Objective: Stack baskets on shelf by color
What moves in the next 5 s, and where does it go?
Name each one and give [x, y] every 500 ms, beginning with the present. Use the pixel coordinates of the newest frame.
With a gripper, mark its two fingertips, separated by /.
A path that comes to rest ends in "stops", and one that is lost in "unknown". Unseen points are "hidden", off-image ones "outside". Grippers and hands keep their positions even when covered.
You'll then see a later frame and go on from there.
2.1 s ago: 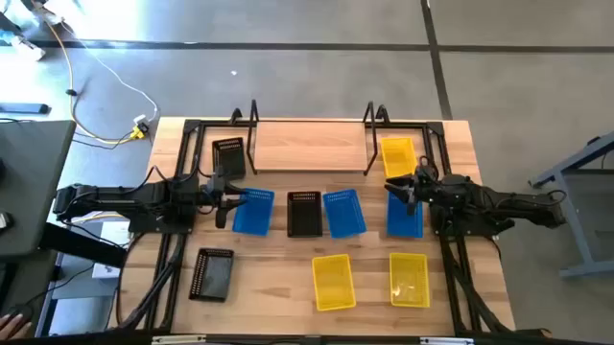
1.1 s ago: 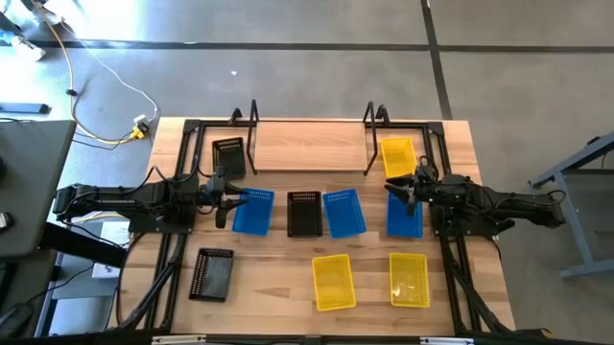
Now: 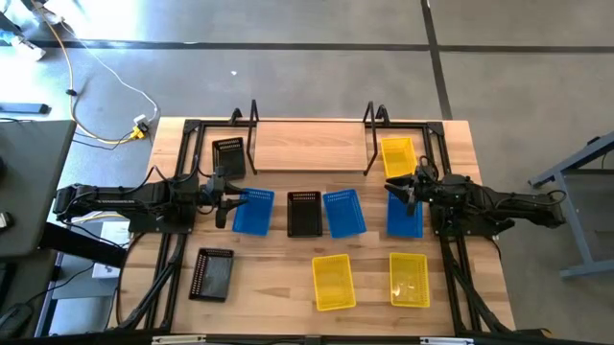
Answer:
black plastic basket: [304, 214] [304, 214] [304, 214] [304, 214] [304, 214] [304, 214] [304, 214] [304, 214] [303, 214] [303, 212] [304, 199]
robot's left gripper: [249, 194]/[249, 201] [248, 196]/[250, 199] [249, 196]/[250, 196] [250, 182]/[249, 182] [263, 184]/[265, 184] [276, 196]/[281, 197] [285, 203]/[290, 203] [285, 212]/[291, 212] [285, 217]/[291, 218] [291, 214]/[291, 215] [293, 201]/[293, 201]

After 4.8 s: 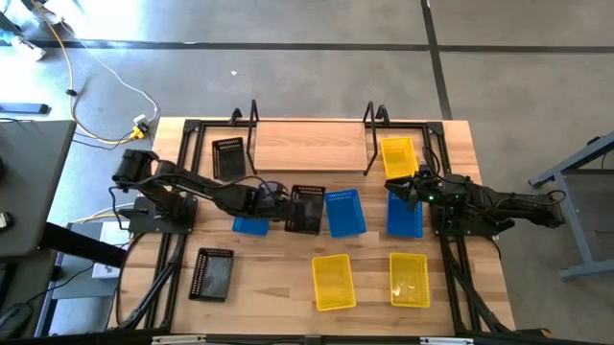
black plastic basket: [305, 209] [301, 184] [290, 145] [305, 141] [308, 144] stops
robot's left gripper: [293, 209]/[293, 209] [289, 184]/[289, 184] [276, 147]/[276, 147] [292, 144]/[292, 144] [297, 148]/[297, 148] [298, 150]/[298, 150] [297, 148]/[300, 147] [295, 144]/[298, 143] [294, 136]/[297, 137] [284, 159]/[287, 162] [284, 184]/[286, 188]
robot's right gripper: [385, 184]/[386, 182] [385, 185]/[386, 182] [385, 185]/[386, 182] [385, 184]/[386, 182] [385, 184]/[386, 182] [385, 184]/[386, 182] [385, 184]/[386, 182] [384, 187]/[385, 185] [388, 191]/[387, 187] [382, 197]/[382, 192] [372, 220]/[372, 214]

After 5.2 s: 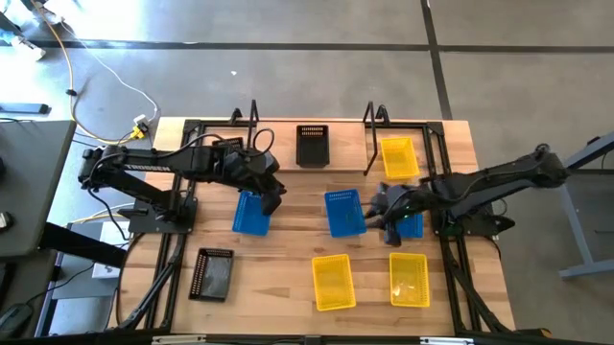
blue plastic basket: [344, 213] [344, 213] [346, 213] [349, 213] [350, 187] [353, 154] [350, 145] [347, 146] [349, 147] stops
robot's right gripper: [364, 227]/[363, 221] [355, 236]/[354, 230] [354, 236]/[354, 230] [355, 235]/[355, 235] [354, 209]/[354, 209] [356, 173]/[356, 173] [354, 165]/[354, 165] stops

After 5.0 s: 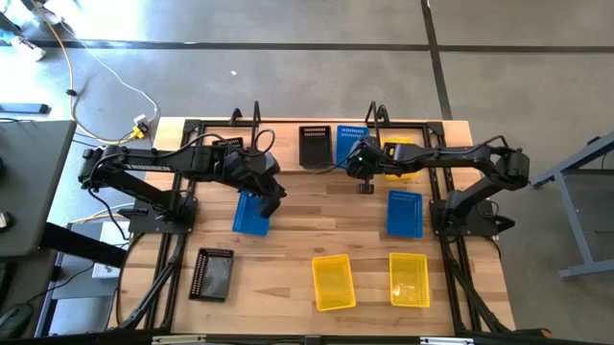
robot's left gripper: [284, 191]/[286, 195] [282, 194]/[284, 198] [281, 195]/[282, 199] [290, 218]/[291, 222] [301, 252]/[301, 257] [314, 270]/[313, 275] [314, 279]/[311, 283] [317, 272]/[314, 275] [317, 266]/[313, 268] [317, 271]/[313, 273] [318, 264]/[314, 267]
robot's right gripper: [352, 168]/[353, 163] [353, 166]/[354, 162] [354, 165]/[356, 160] [349, 179]/[351, 175] [345, 179]/[347, 174] [351, 181]/[353, 176] stops

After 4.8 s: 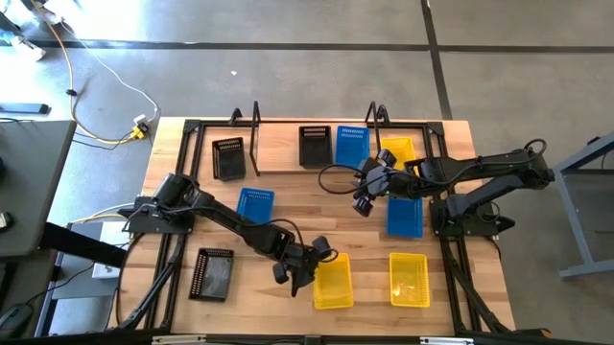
yellow plastic basket: [332, 281] [328, 258] [323, 235] [311, 205] [296, 173] [282, 141] [278, 139] [278, 142] [278, 144] [280, 149] [280, 149]
robot's left gripper: [317, 267]/[313, 269] [316, 262]/[316, 263] [312, 251]/[312, 251] [301, 208]/[301, 208] [290, 162]/[290, 162] [284, 149]/[284, 149] [284, 152]/[284, 152] [283, 153]/[285, 153] [283, 154]/[287, 154] [287, 151]/[292, 151] [288, 152]/[293, 153]
robot's right gripper: [351, 182]/[354, 178] [351, 182]/[354, 178] [353, 174]/[356, 169] [356, 160]/[360, 156] [357, 160]/[361, 156] [358, 161]/[362, 156] [359, 161]/[362, 157] [361, 161]/[364, 157] [362, 162]/[366, 158] [362, 163]/[365, 159] [364, 174]/[366, 170]

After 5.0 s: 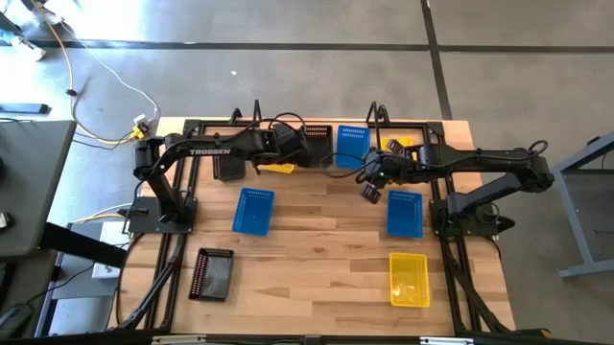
blue plastic basket: [405, 214] [405, 214] [405, 214] [405, 214] [404, 214] [400, 218] [397, 222] [386, 211] [366, 178] [345, 146] [350, 143]
robot's left gripper: [288, 152]/[293, 153] [294, 155]/[299, 157] [300, 164]/[303, 169] [297, 190]/[299, 196] [291, 184]/[293, 190] [291, 184]/[293, 190] [291, 184]/[293, 190] [286, 195]/[287, 201] [282, 195]/[282, 201] [282, 184]/[284, 190] [282, 179]/[284, 184]
robot's right gripper: [364, 174]/[366, 170] [369, 201]/[372, 197] [385, 226]/[386, 221] [396, 236]/[396, 230] [400, 239]/[401, 234] [403, 240]/[403, 235] [403, 240]/[403, 239] [384, 241]/[384, 241] [360, 203]/[360, 203] [355, 163]/[355, 163] [356, 157]/[356, 157]

